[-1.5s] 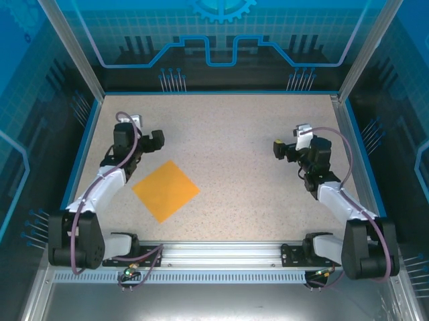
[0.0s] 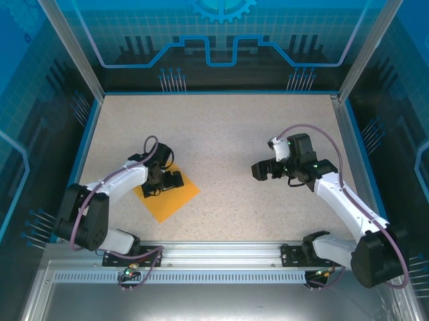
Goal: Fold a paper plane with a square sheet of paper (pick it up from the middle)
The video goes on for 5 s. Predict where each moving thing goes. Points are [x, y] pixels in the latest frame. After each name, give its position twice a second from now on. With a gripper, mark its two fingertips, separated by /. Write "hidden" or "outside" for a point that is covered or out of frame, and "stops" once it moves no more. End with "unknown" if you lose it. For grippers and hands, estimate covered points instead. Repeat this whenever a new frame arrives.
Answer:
orange square sheet of paper: [166, 191] [171, 189] [203, 184] [226, 181] [231, 181] stops
robot's left gripper: [155, 192]/[177, 186] [162, 193]/[185, 188] [189, 187]/[212, 186] [221, 184]/[243, 185] [206, 175]/[229, 176] [183, 183]/[205, 182] [175, 186]/[196, 182] [174, 188]/[194, 184] stops
robot's right gripper: [254, 169]/[273, 163] [255, 169]/[274, 163] [256, 169]/[275, 165] [262, 172]/[282, 168] [253, 180]/[271, 173] [236, 180]/[255, 172] [224, 178]/[243, 169] [221, 183]/[240, 174] [221, 185]/[240, 177] [222, 184]/[240, 178] [222, 184]/[236, 178]

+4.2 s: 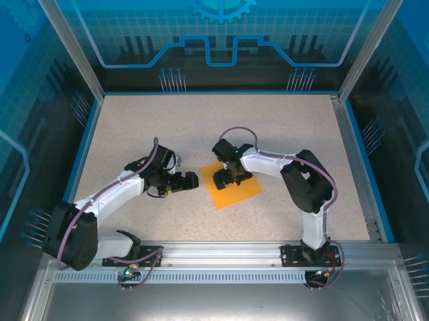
orange square sheet of paper: [231, 181] [229, 180] [230, 180] [230, 180] [229, 179] [229, 177] [231, 177] [227, 179] [224, 181] [220, 183] [225, 186]
robot's left gripper: [175, 189]/[196, 185] [177, 190]/[197, 186] [177, 190]/[197, 185] [177, 191]/[197, 186] [177, 191]/[197, 186] [177, 192]/[197, 187] [177, 192]/[197, 188] [176, 185]/[196, 181] [176, 175]/[194, 170] [189, 180]/[206, 174] [202, 181]/[218, 175]
robot's right gripper: [222, 185]/[240, 177] [222, 184]/[238, 177] [222, 184]/[238, 177] [218, 177]/[236, 169] [218, 177]/[235, 171] [218, 176]/[232, 170] [223, 174]/[230, 172] [217, 170]/[221, 169] [206, 164]/[209, 164] [221, 175]/[224, 176] [227, 180]/[229, 181]

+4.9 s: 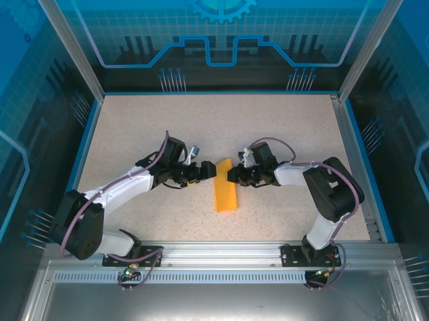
robot's left gripper: [200, 181]/[216, 175] [208, 184]/[222, 179] [211, 186]/[223, 182] [216, 186]/[224, 184] [216, 189]/[223, 187] [216, 189]/[223, 187] [216, 188]/[223, 186] [216, 188]/[223, 186] [216, 186]/[224, 184] [214, 185]/[223, 183] [209, 181]/[218, 179]
robot's right gripper: [226, 179]/[229, 180] [227, 182]/[230, 183] [228, 182]/[231, 183] [228, 181]/[231, 183] [227, 181]/[231, 183] [231, 179]/[239, 181] stops

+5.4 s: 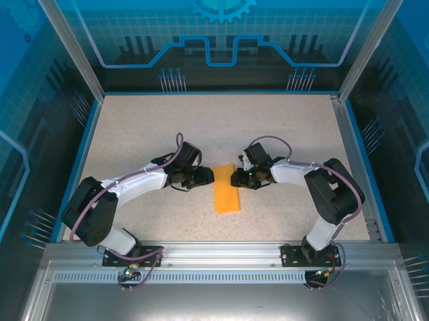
robot's left gripper: [201, 182]/[211, 180] [200, 183]/[210, 180] [199, 184]/[209, 181] [200, 184]/[210, 181] [203, 183]/[212, 180] [205, 185]/[215, 182] [206, 186]/[215, 182] [211, 185]/[218, 183] stops

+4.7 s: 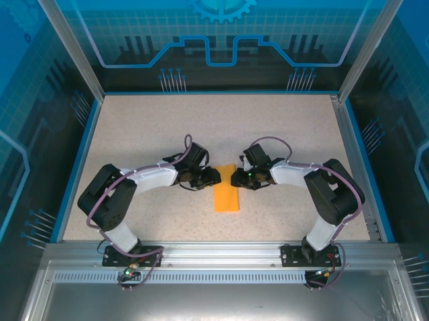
robot's right gripper: [233, 183]/[238, 184] [233, 183]/[238, 184] [233, 183]/[238, 184] [232, 183]/[238, 184] [235, 180]/[241, 180] [230, 184]/[232, 184] [232, 184]/[234, 184] [231, 178]/[233, 178] [232, 180]/[234, 181] [237, 171]/[239, 171] [230, 174]/[232, 175]

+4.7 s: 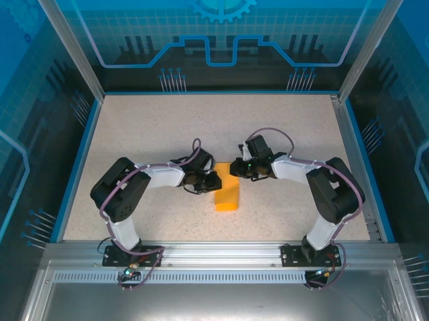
robot's right gripper: [231, 172]/[233, 172] [230, 174]/[232, 174] [233, 170]/[235, 171] [230, 166]/[232, 167] [236, 164]/[238, 164] [235, 159]/[237, 160] [231, 174]/[233, 174] [242, 173]/[244, 174] [229, 184]/[231, 184] [231, 189]/[233, 189] [236, 195]/[238, 194]

